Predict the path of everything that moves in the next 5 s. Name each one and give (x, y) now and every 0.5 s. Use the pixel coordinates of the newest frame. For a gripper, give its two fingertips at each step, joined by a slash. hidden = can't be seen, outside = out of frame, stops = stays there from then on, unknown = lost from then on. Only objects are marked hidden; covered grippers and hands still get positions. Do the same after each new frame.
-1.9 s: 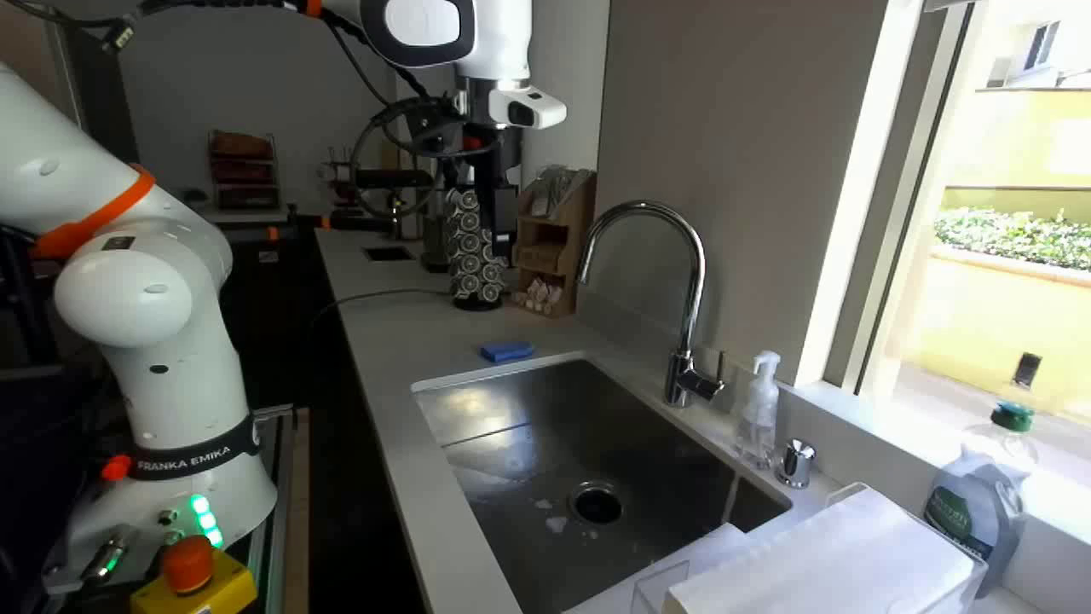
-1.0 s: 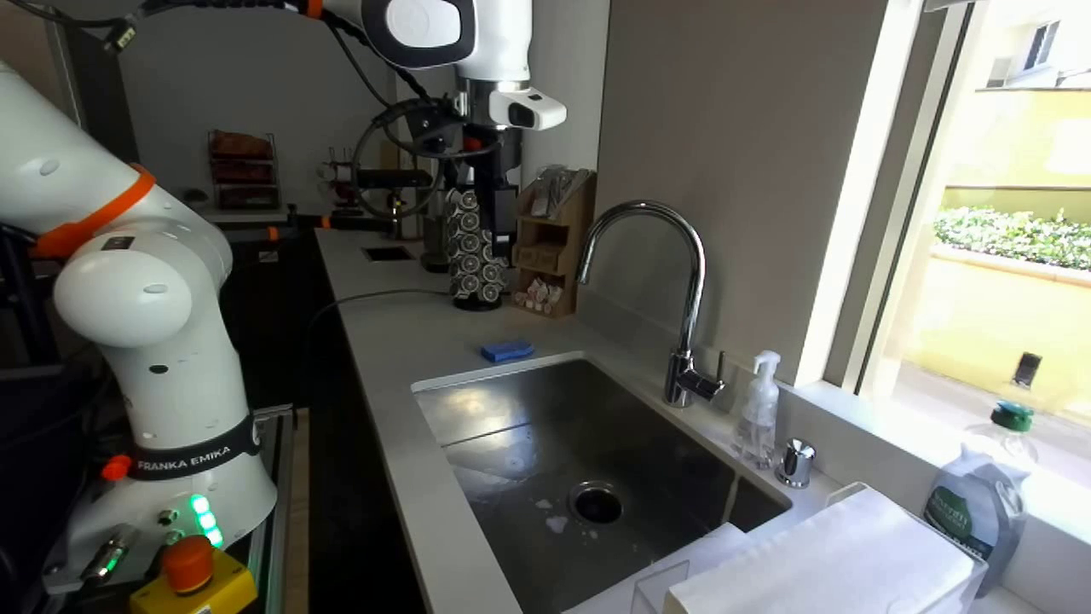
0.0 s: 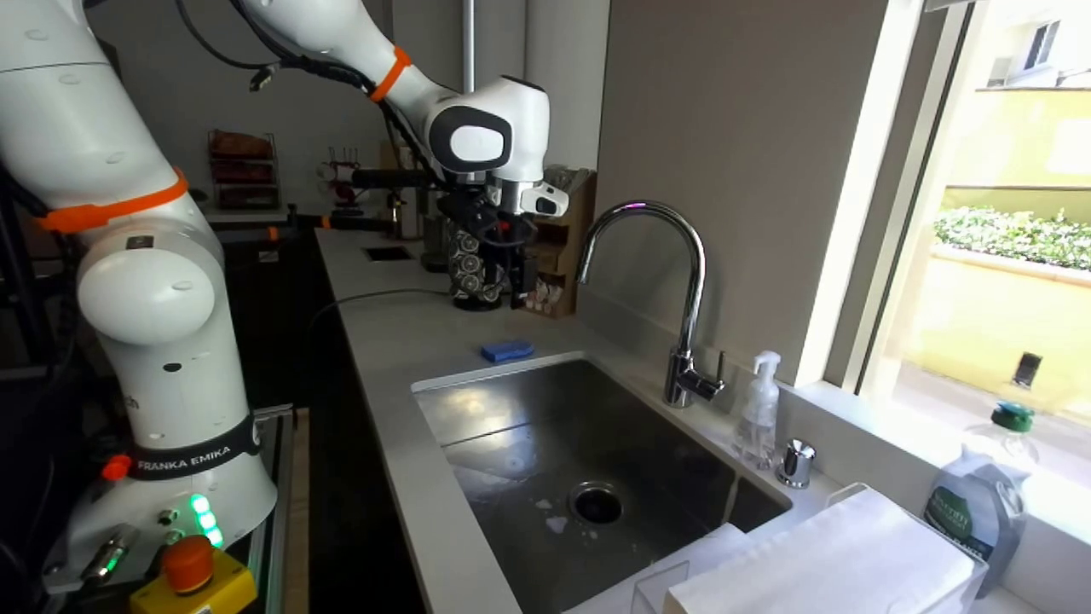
gripper: (516, 308)/(491, 287) (521, 311)/(497, 289) (539, 329)/(519, 304) (540, 376)/(529, 346) (537, 386)/(529, 354) (550, 432)/(535, 396) (601, 520)/(569, 469) (629, 564)/(593, 507) (662, 577)/(625, 521) (659, 585)/(629, 539) (660, 579)/(652, 566)

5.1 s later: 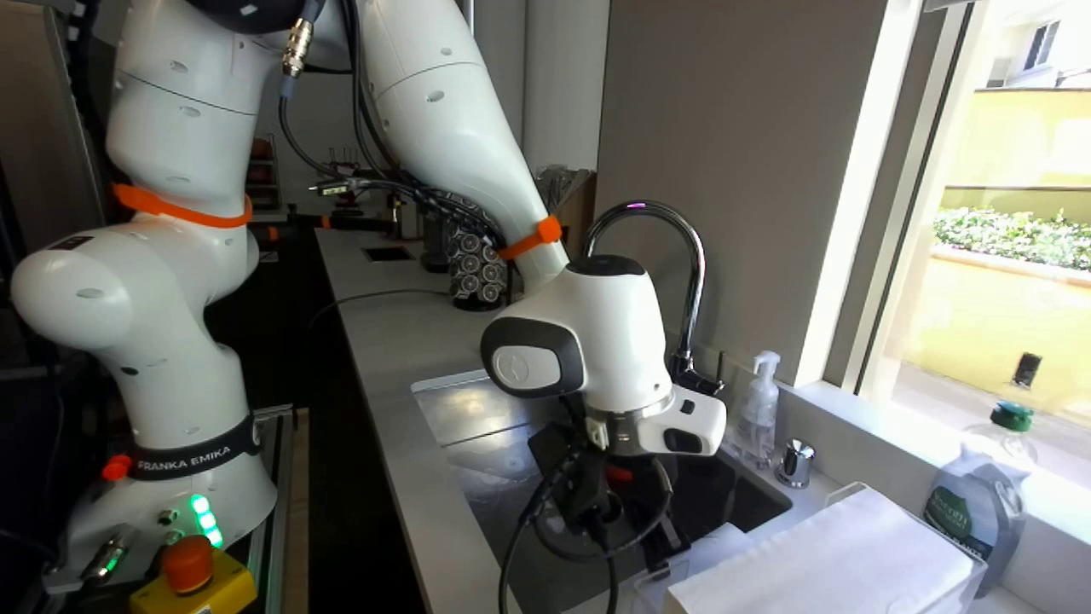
gripper: (659, 575)/(656, 571) (667, 567)/(665, 565) (693, 589)/(666, 553) (699, 610)/(655, 548) (688, 612)/(645, 551) outside/(642, 558) outside/(642, 563) outside/(642, 572) outside/(651, 583) outside/(655, 582) outside/(671, 605)

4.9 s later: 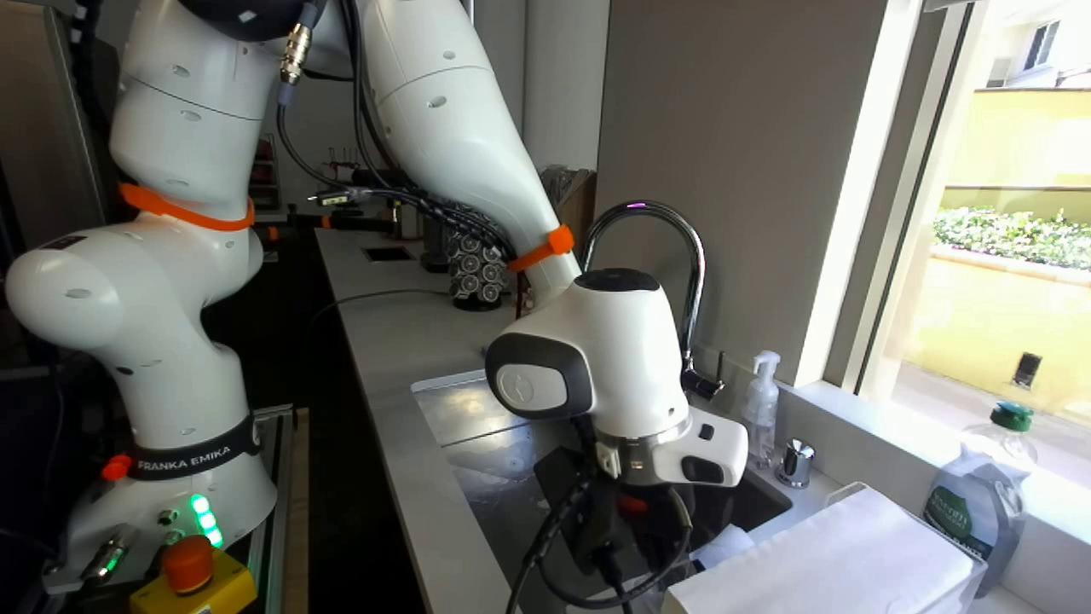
white paper towel: (675, 580) (685, 581) (694, 577) (708, 565) (730, 542) (750, 514) (767, 482) (767, 438) (730, 385) (695, 414) (661, 443)
gripper: outside/(669, 602) (688, 607)/(684, 601) (706, 596)/(706, 594) (715, 579)/(714, 578) (731, 539)/(730, 538) (749, 503)/(748, 502) (765, 457)/(763, 456) (766, 403)/(765, 402) (719, 358)/(718, 357) (671, 377)/(670, 377) (652, 421)/(651, 420)

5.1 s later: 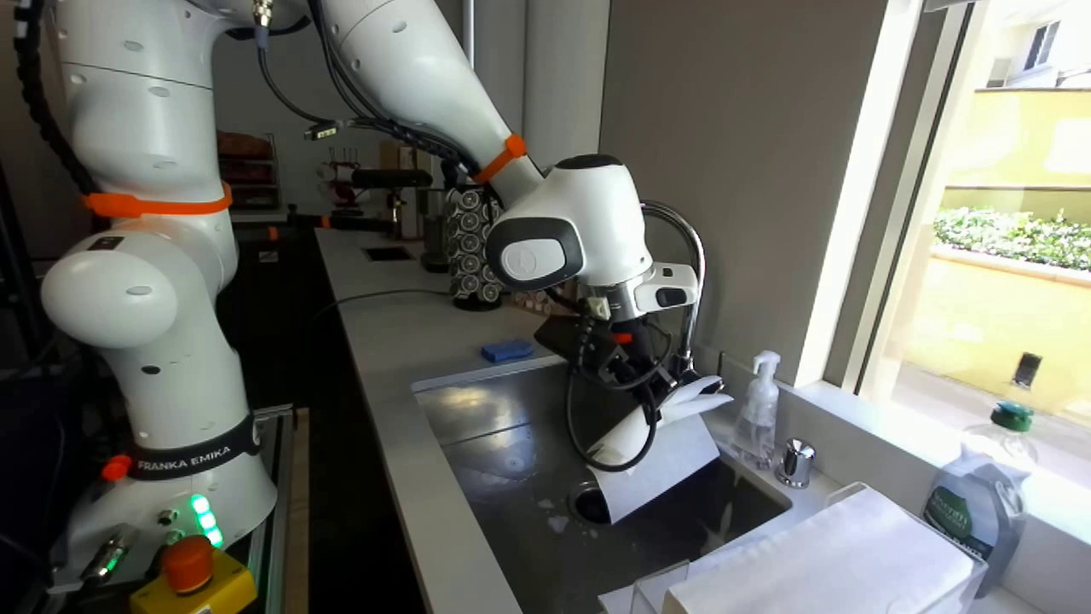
white paper towel: (656, 447) (665, 442) (668, 443) (681, 457) (694, 470) (706, 483) (707, 491) (709, 497) (710, 505) (717, 510) (732, 510)
gripper: (652, 421)/(651, 421) (660, 418)/(659, 418) (660, 423)/(659, 422) (679, 443)/(678, 442) (691, 460)/(691, 459) (708, 476)/(707, 475) (711, 491)/(710, 490) (711, 493)/(710, 492) (712, 507)/(711, 506) (716, 515)/(715, 515) (731, 531)/(730, 530)

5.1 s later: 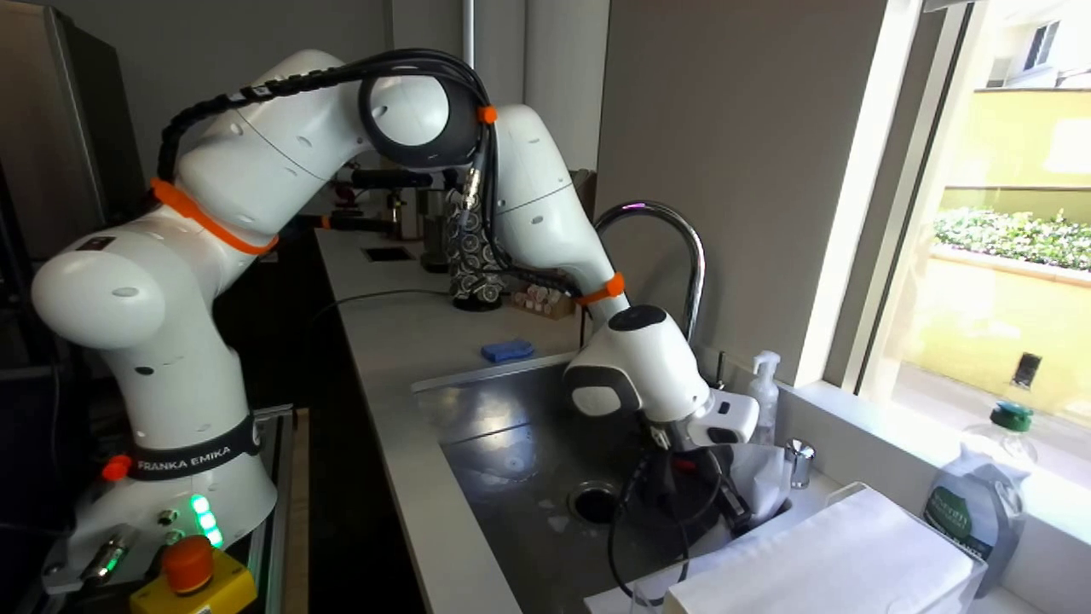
white paper towel: (736, 510) (737, 493) (724, 478) (714, 490) (717, 507) (734, 516) (735, 517) (719, 509) (719, 522) (718, 535) (717, 544)
gripper: (740, 533)/(739, 532) (743, 513)/(743, 512) (723, 489)/(722, 488) (714, 502)/(714, 501) (711, 518)/(711, 517) (726, 533)/(725, 533) (730, 539)/(730, 538) (717, 515)/(716, 515) (712, 534)/(712, 533) (713, 547)/(712, 546) (713, 550)/(712, 549)

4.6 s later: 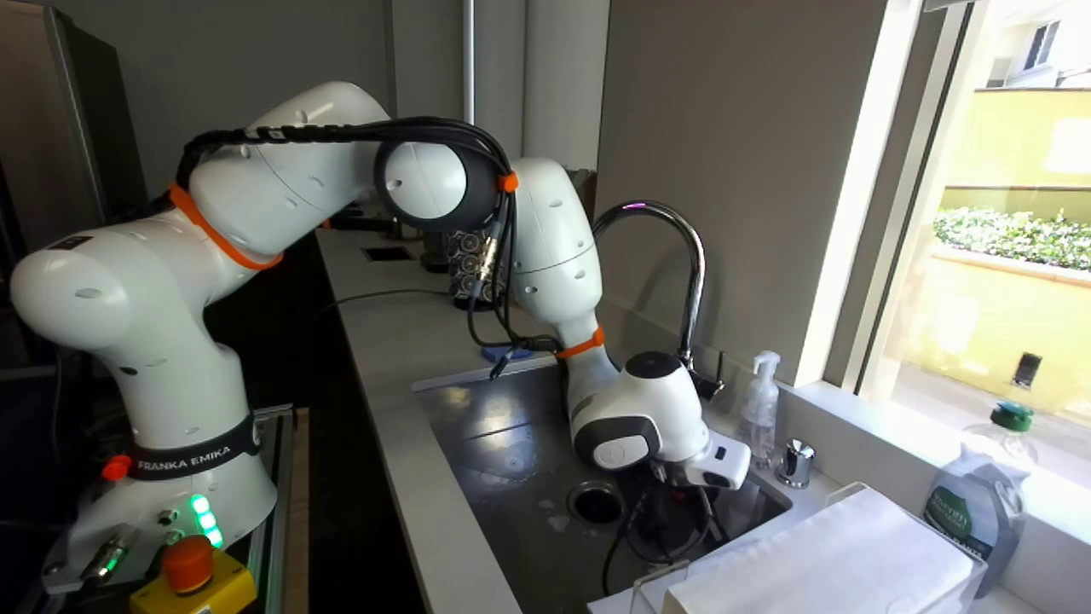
white paper towel: (718, 537) (717, 545) (716, 553) (716, 552) (716, 551) (726, 559) (723, 559) (713, 544) (703, 530) (699, 525) (719, 542)
gripper: (713, 548)/(712, 547) (715, 550)/(714, 549) (721, 557)/(721, 557) (715, 547)/(714, 546) (718, 543)/(718, 542) (733, 555)/(733, 555) (730, 554)/(729, 553) (718, 543)/(718, 543) (703, 529)/(702, 528) (696, 523)/(696, 522) (728, 545)/(728, 544)

